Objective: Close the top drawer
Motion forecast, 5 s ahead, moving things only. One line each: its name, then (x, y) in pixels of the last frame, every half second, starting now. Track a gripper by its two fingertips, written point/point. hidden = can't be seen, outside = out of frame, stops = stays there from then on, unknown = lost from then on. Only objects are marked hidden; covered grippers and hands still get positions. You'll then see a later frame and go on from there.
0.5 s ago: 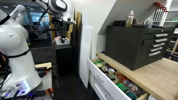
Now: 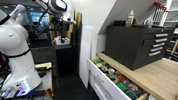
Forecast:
gripper: (63, 43)/(62, 43) (65, 43)/(64, 43) (70, 48)/(68, 47) (77, 52)/(73, 51) (81, 54)/(76, 53) (81, 54)/(76, 54) (85, 59)/(79, 58) (91, 66)/(86, 64) (96, 69)/(91, 66) stops

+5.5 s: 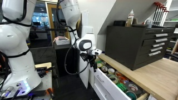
white drawer with tape rolls: (113, 80) (113, 80) (113, 80) (113, 80) (114, 80) (114, 80) (117, 80) (120, 80) (122, 80) stops
gripper: (95, 71)/(92, 67) (95, 73)/(91, 68) (97, 75)/(93, 70) (99, 77)/(95, 72) (101, 77)/(97, 72) (103, 77)/(98, 72) (106, 75)/(101, 71) (110, 73)/(105, 69) (113, 71)/(108, 67) (108, 71)/(103, 66) (101, 73)/(97, 68)

